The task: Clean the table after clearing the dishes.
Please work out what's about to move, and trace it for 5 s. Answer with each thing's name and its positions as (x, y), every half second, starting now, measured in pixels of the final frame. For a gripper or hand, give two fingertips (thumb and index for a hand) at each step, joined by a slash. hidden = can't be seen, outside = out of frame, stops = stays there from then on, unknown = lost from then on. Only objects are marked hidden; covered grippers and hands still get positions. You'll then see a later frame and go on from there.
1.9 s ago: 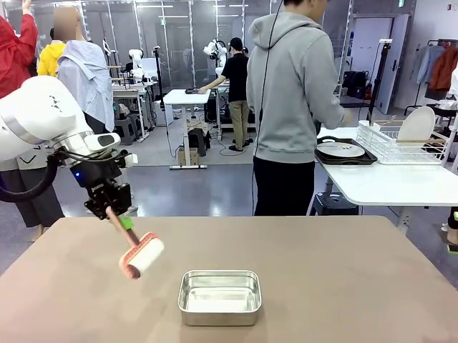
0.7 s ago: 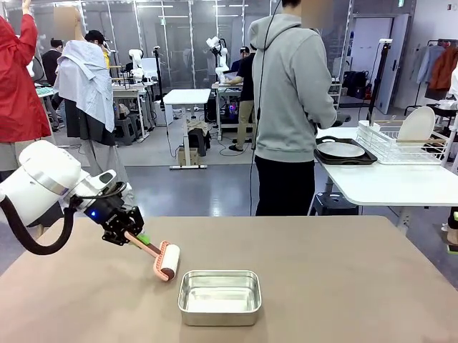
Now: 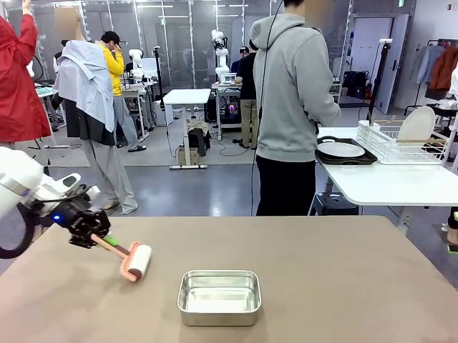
pink lint roller: (127, 258) (58, 259) (9, 263) (1, 252) hidden hidden (3, 190) (104, 179) (153, 200) (183, 230) (213, 260)
white plate: (341, 149) (341, 149) (341, 149) (338, 148) (330, 139) (335, 131) (338, 127) (340, 124) (358, 117) (380, 110) (402, 102)
dark gray cloth: (315, 127) hidden hidden hidden hidden (339, 121) (340, 118) (332, 122) (328, 124) (325, 125) (323, 126)
hand (person's right) on the left: outside (371, 100)/(373, 108) (371, 114)/(374, 120) (355, 146)/(349, 150) (344, 148)/(339, 152) outside (339, 126)/(343, 127) (339, 124)/(344, 125) (360, 113)/(364, 115) (385, 100)/(389, 103) (411, 86)/(414, 91)
robot's left gripper: (116, 245)/(111, 248) (50, 246)/(44, 250) outside outside outside outside outside (94, 151)/(92, 145) (199, 201)/(202, 193) (209, 248)/(212, 240) (211, 245)/(215, 237)

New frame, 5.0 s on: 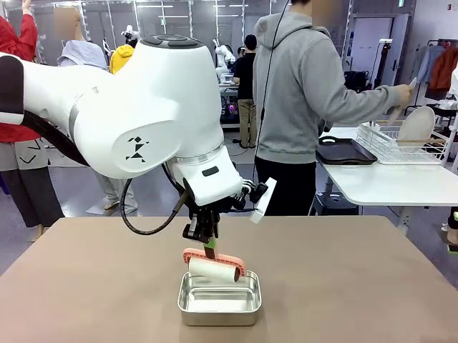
pink lint roller: (213, 260) (214, 270) (214, 275) stops
white plate: (402, 102) (404, 120) (405, 127) stops
hand (person's right) on the left: (411, 86)/(414, 91) (415, 103)/(417, 111) (388, 124)/(388, 133) (339, 149)/(336, 156) (290, 174)/(285, 179) (300, 176)/(295, 181) (288, 174)/(283, 179) (256, 186)/(252, 191) (166, 198)/(162, 206) (189, 201)/(185, 207) (187, 209)/(184, 216)
hand (person's left) on the right: outside outside outside outside (315, 131)/(320, 134) outside outside (291, 171)/(293, 177) (255, 192)/(256, 199) (266, 201)/(267, 208) (273, 212)/(276, 217)
robot's left gripper: (211, 245)/(215, 237) (212, 254)/(216, 247) (213, 262)/(215, 255) (216, 263)/(218, 256) (218, 264)/(222, 250) (214, 261)/(220, 238) (215, 262)/(222, 240) (216, 260)/(222, 238) (165, 207)/(161, 205) (28, 216)/(26, 234) outside

